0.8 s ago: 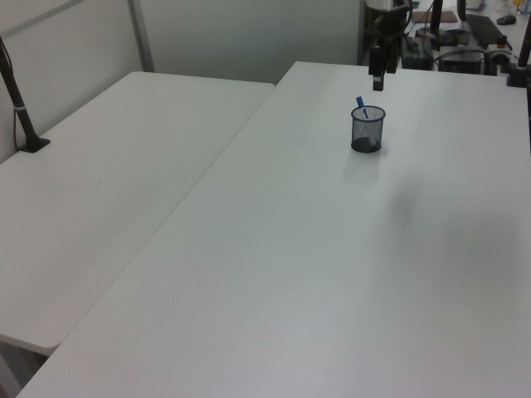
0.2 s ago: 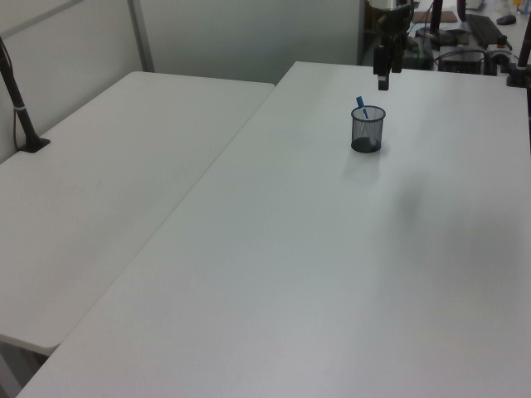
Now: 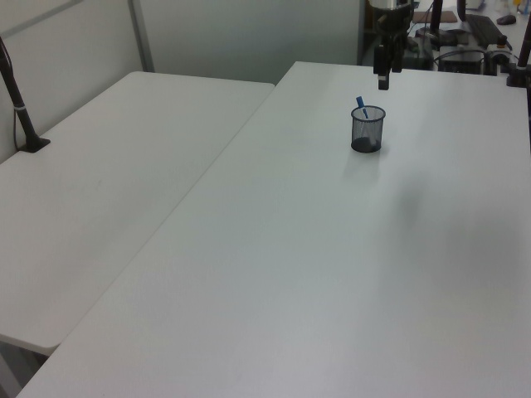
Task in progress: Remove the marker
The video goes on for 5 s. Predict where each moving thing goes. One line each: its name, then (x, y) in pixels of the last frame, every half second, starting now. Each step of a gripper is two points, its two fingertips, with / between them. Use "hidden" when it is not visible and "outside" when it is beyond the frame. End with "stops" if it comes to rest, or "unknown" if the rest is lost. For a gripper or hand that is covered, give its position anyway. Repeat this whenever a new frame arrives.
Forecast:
blue and white marker: (367, 122) (367, 122) (367, 122) (367, 122) (367, 122) (367, 122) (367, 122) (364, 119) (358, 107) (345, 67) (354, 115)
gripper: (396, 73)/(384, 89) (393, 60)/(379, 75) (381, 58)/(365, 72) (376, 70)/(361, 83) (370, 83)/(357, 93) (367, 92)/(356, 100) (364, 96)/(357, 101) (360, 97)/(355, 100) (355, 78)/(352, 80) (345, 36)/(342, 37) (346, 81)/(343, 82)

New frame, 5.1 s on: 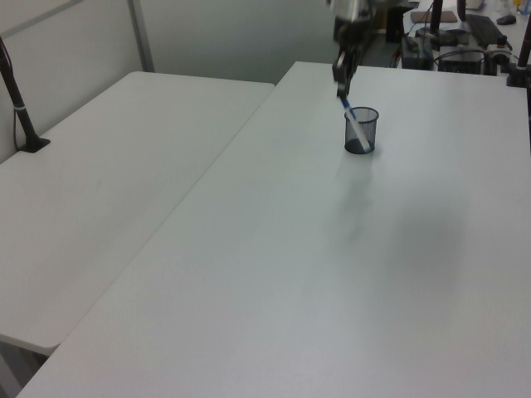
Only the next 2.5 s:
blue and white marker: (356, 124) (362, 175) (365, 196) (367, 215) (364, 228) (362, 237)
gripper: (344, 95)/(342, 97) (340, 154)/(340, 158) (342, 178)/(342, 182) (336, 159)/(332, 179) (363, 76)/(349, 92) (387, 58)/(370, 72)

